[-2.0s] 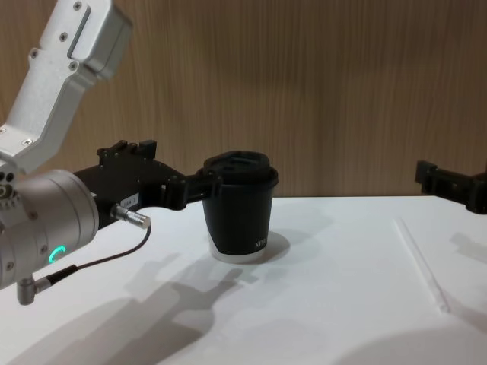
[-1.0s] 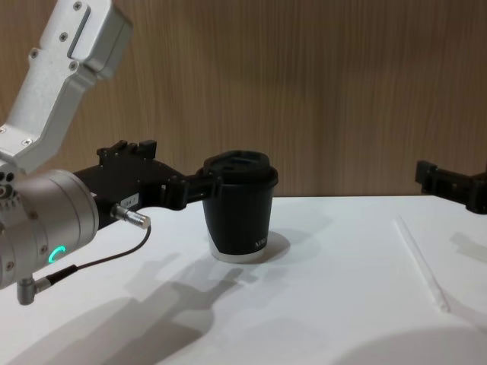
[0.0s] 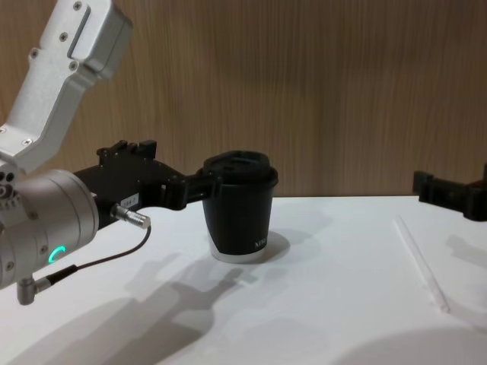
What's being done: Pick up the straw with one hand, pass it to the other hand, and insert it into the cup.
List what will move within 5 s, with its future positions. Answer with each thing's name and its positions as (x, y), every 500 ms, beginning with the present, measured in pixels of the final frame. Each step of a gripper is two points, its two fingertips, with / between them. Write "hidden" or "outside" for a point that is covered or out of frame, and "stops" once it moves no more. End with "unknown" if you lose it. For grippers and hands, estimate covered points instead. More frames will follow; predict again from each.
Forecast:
white straw: (422, 264) (422, 264) (422, 264) (422, 264) (422, 264) (422, 264) (422, 264) (421, 263) (416, 260) (404, 243) (399, 171)
right gripper: (418, 183)/(485, 175) (410, 213)/(478, 202) (410, 240)/(478, 227) (417, 260)/(484, 246) (414, 267)/(481, 253) (412, 275)/(478, 260) (416, 278)/(470, 266) (422, 282)/(461, 273) (436, 283)/(450, 279) (443, 268)/(450, 267) (438, 200)/(445, 198)

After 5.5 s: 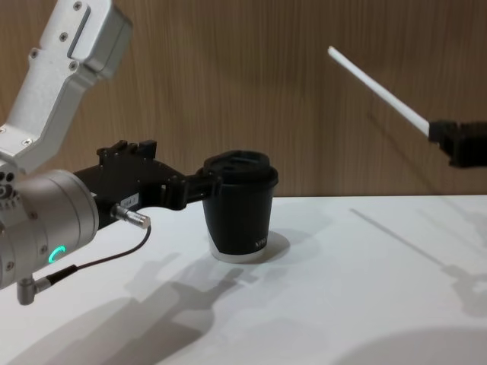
white straw: (393, 100) (367, 51) (345, 20) (329, 5) (325, 1) stops
left gripper: (217, 184)/(151, 149) (217, 184)/(151, 149) (217, 184)/(151, 149) (216, 174)/(150, 143) (216, 141)/(148, 124) outside outside outside outside outside outside
right gripper: (434, 132)/(441, 130) (407, 82)/(413, 83) (378, 46)/(384, 49) (355, 25)/(361, 28) (348, 16)/(354, 20) (348, 15)/(354, 19) stops

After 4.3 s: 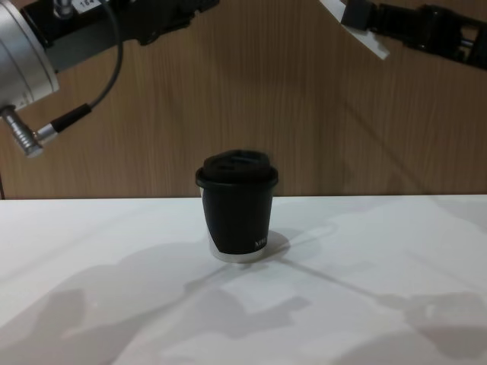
white straw: (323, 0) (323, 0) (323, 0) (323, 0) (323, 0) (322, 0) (309, 4) (294, 10) (276, 17) (249, 28) (225, 39)
right gripper: (346, 13)/(352, 17) (346, 13)/(352, 17) (346, 13)/(352, 17) (346, 13)/(352, 17) (346, 13)/(352, 17) (346, 13)/(352, 17) (340, 11)/(352, 17) (332, 9)/(352, 16) (326, 7)/(352, 15) stops

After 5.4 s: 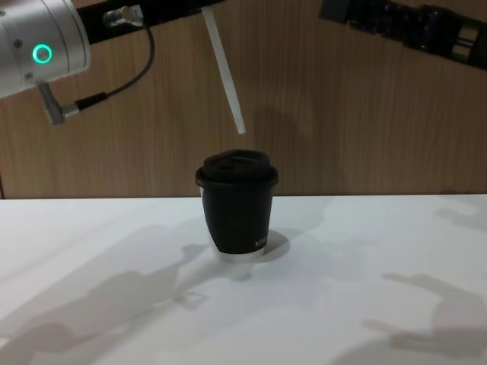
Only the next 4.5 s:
white straw: (217, 47) (212, 57) (212, 69) (214, 79) (217, 89) (221, 107) (220, 122) (215, 134) (212, 138) (212, 138)
left gripper: (212, 0)/(220, 0) (209, 7)/(218, 5) (209, 21)/(219, 19) (212, 34)/(222, 31) (216, 44)/(225, 42) (220, 61)/(230, 59) (219, 73)/(243, 69) (206, 75)/(250, 69) (186, 80)/(239, 72) (170, 97)/(225, 89)

